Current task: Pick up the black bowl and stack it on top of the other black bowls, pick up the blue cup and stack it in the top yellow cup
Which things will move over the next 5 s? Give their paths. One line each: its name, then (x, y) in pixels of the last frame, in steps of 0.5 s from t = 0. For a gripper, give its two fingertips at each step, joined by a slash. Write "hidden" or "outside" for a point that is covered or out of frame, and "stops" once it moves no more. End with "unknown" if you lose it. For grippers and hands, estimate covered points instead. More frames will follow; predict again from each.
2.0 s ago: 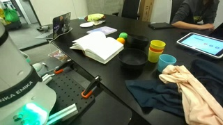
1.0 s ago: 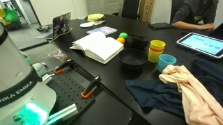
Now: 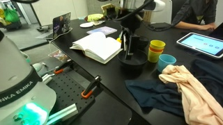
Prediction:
black bowl: (133, 59) (133, 59) (133, 59) (132, 59) (129, 56) (117, 47) (124, 36) (135, 29) (137, 34) (138, 39) (138, 39)
gripper: (129, 59)/(123, 49) (130, 69)/(130, 59) (131, 70)/(132, 62) (130, 69)/(130, 67) (127, 62)/(127, 61) (115, 48)/(115, 47) (124, 36)/(124, 36) (136, 28)/(136, 28) (138, 34)/(138, 33) (139, 40)/(138, 39) (141, 38)/(138, 34)

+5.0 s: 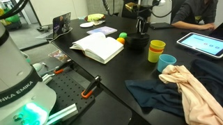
gripper: (141, 38)/(138, 34) (157, 37)/(149, 34) (167, 45)/(159, 41) (168, 58)/(165, 52) (165, 67)/(166, 60) (164, 70)/(166, 64) (164, 69)/(165, 66) (163, 65)/(163, 64) (163, 57)/(163, 56) (159, 60)/(160, 58) (158, 61)/(160, 55)

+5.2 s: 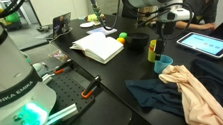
blue cup: (163, 64) (163, 64) (163, 64) (163, 65) (163, 65) (165, 63) (163, 60) (162, 56) (166, 46) (169, 36) (167, 31)
gripper: (158, 60)/(161, 53) (158, 63)/(161, 55) (161, 62)/(165, 54) (161, 63)/(165, 55) (159, 65)/(164, 58) (161, 64)/(163, 61) (161, 61)/(161, 60) (161, 56)/(161, 55) (170, 41)/(170, 41) (171, 33)/(171, 32) (169, 27)/(168, 27)

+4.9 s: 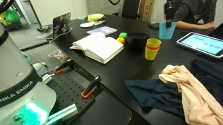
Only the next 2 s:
blue cup: (167, 31) (162, 31) (159, 33) (155, 36) (154, 43)
gripper: (169, 27)/(169, 27) (165, 27)/(164, 27) (161, 30)/(161, 30) (156, 34)/(156, 33) (154, 36)/(154, 34)

